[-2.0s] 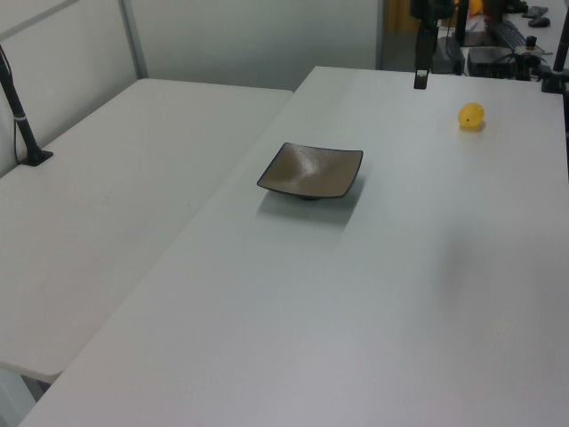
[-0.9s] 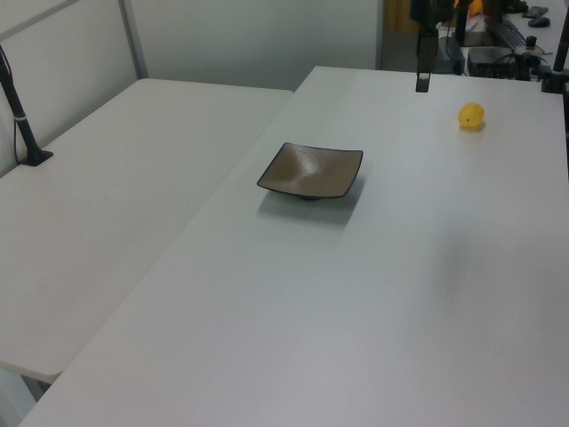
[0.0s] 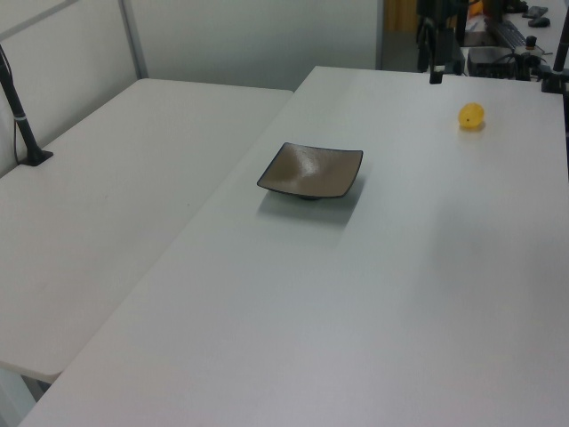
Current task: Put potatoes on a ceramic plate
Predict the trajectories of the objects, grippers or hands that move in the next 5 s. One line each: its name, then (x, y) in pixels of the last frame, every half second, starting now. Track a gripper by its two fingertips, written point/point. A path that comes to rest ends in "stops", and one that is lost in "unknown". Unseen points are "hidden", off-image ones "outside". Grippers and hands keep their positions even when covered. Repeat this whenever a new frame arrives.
yellow potato: (471, 116) (471, 116) (471, 116) (471, 116) (471, 116) (471, 116) (471, 116) (472, 116) (475, 115) (477, 109) (463, 80)
gripper: (422, 70)/(435, 84) (438, 52)/(463, 63) (463, 41)/(495, 49) (459, 49)/(493, 56) (461, 72)/(495, 75) (462, 92)/(495, 94) (460, 104)/(493, 108) (460, 114)/(491, 118) (464, 117)/(485, 120) (467, 111)/(489, 114) (456, 85)/(477, 90)

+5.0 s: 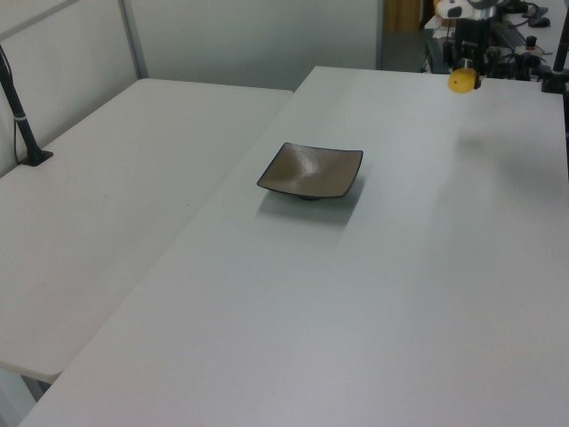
yellow potato: (463, 80) (425, 73) (388, 79) (345, 94) (320, 129) (313, 151) (312, 161) (315, 167) stops
gripper: (456, 85)/(477, 90) (426, 77)/(438, 86) (393, 84)/(393, 93) (350, 100)/(343, 108) (325, 133)/(317, 143) (318, 155)/(310, 166) (317, 163)/(308, 175) (316, 152)/(305, 169) (343, 114)/(331, 129) (414, 55)/(401, 67) (457, 37)/(446, 47)

